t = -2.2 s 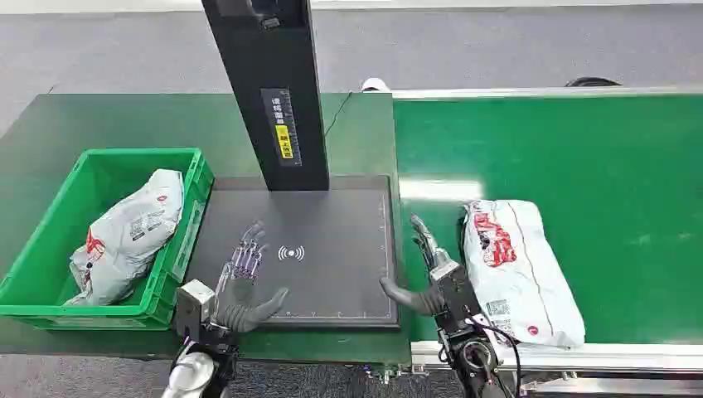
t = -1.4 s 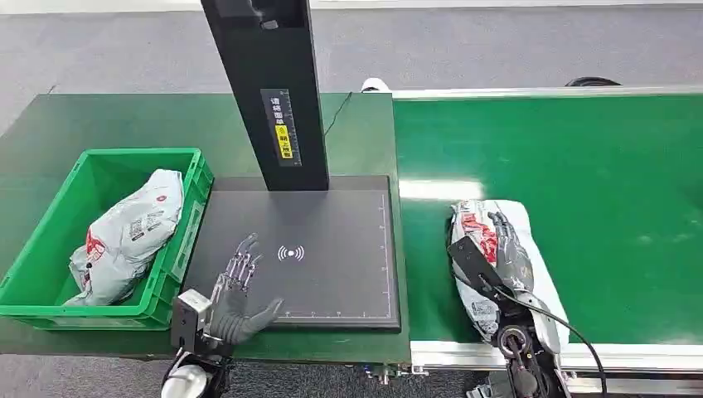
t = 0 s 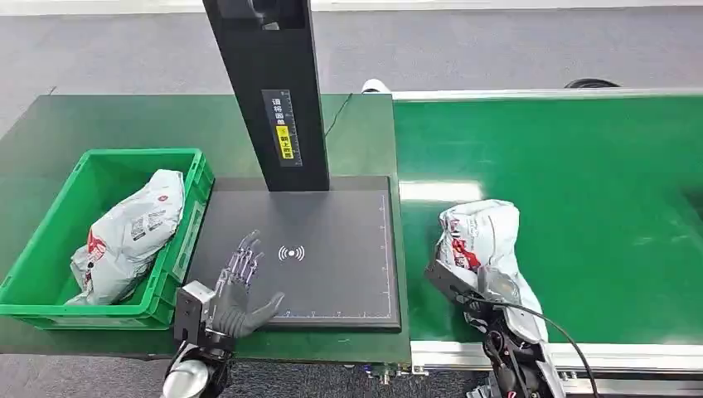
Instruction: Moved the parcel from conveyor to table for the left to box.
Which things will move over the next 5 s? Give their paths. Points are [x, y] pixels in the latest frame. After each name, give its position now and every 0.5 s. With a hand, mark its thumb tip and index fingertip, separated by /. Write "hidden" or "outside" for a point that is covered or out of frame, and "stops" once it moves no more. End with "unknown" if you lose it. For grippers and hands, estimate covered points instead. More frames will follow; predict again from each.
white parcel with red print: [490, 269] [476, 265] [459, 259] [510, 198] [518, 178] [373, 203] [344, 224] [330, 230] [308, 235] [296, 241] [293, 246]
white parcel with red and black print: hidden hidden [699, 207] [696, 213] [694, 219] [693, 226] [692, 232] [690, 238] [689, 242] [688, 246] [686, 249]
left robot hand: [282, 295]/[258, 232] [280, 295]/[255, 232] [278, 296]/[252, 233] [264, 294]/[234, 232] [261, 290]/[230, 228] [251, 278]/[215, 218] [246, 273]/[209, 216] [242, 268]/[205, 211] [242, 261]/[203, 204] [233, 257]/[189, 202] [219, 257]/[166, 206]
right robot hand: [450, 257]/[481, 262] [442, 256]/[467, 258] [431, 255]/[453, 252] [480, 227]/[513, 210] [479, 226]/[509, 203] [365, 253]/[373, 225] [335, 271]/[346, 244] [322, 276]/[332, 249] [304, 274]/[311, 249] [294, 276]/[296, 240] [294, 284]/[289, 225]

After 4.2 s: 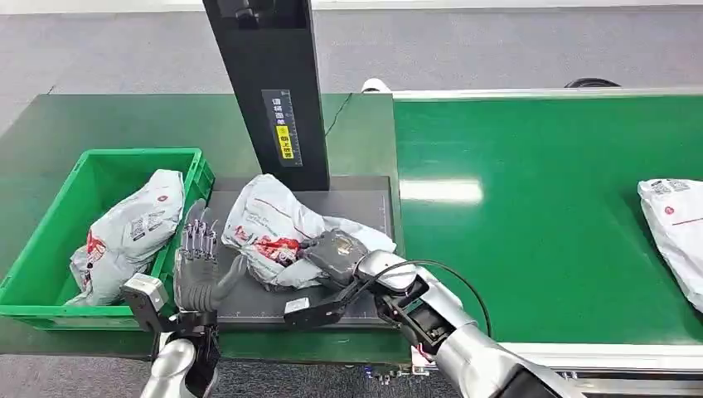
white parcel with red print: [298, 237] [295, 243] [291, 248] [289, 253] [290, 255] [291, 256] [295, 257] [300, 259] [304, 261] [296, 260] [266, 238]
white parcel with red and black print: [689, 244] [687, 247] [685, 250] [683, 253] [680, 255] [677, 256] [673, 257] [669, 258] [665, 259] [659, 259] [654, 259]
left robot hand: [242, 257]/[202, 200] [228, 257]/[180, 204] [213, 256]/[157, 208] [205, 257]/[142, 210] [220, 262]/[153, 206] [235, 266]/[165, 202] [249, 268]/[205, 218] [263, 269]/[252, 240] [277, 270]/[299, 262] [261, 270]/[271, 261] [227, 248]/[241, 240]
right robot hand: [294, 272]/[301, 248] [294, 279]/[293, 234] [294, 287]/[286, 219] [298, 293]/[285, 206] [314, 289]/[312, 199] [331, 284]/[339, 192] [360, 279]/[384, 192] [392, 272]/[432, 194] [424, 266]/[481, 196] [427, 266]/[486, 196] [431, 265]/[491, 197]

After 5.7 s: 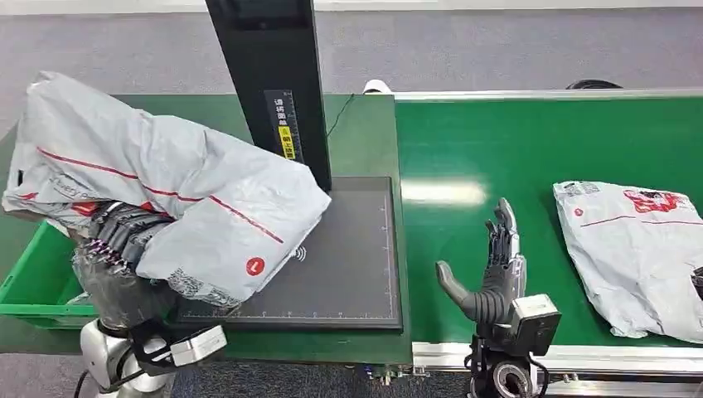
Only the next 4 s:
white parcel with red print: [165, 187] [79, 185] [96, 185] [113, 185] [120, 182] stops
white parcel with red and black print: [644, 259] [636, 259] [630, 261] [624, 262] [618, 262] [610, 262] [604, 262] [597, 262] [589, 262]
crumpled white parcel with QR codes: [129, 240] [131, 240] [137, 241] stops
left robot hand: [141, 229]/[168, 218] [83, 211]/[62, 192] [108, 210]/[78, 188] [132, 209]/[94, 183] [148, 208]/[98, 171] [126, 211]/[48, 182] [127, 236]/[43, 199] [193, 272]/[143, 187] [259, 292]/[240, 220]
right robot hand: [439, 263]/[502, 199] [439, 262]/[504, 196] [440, 261]/[505, 196] [441, 261]/[505, 196] [442, 261]/[506, 196] [442, 260]/[506, 195] [440, 259]/[501, 193] [433, 262]/[485, 193] [411, 274]/[450, 205]

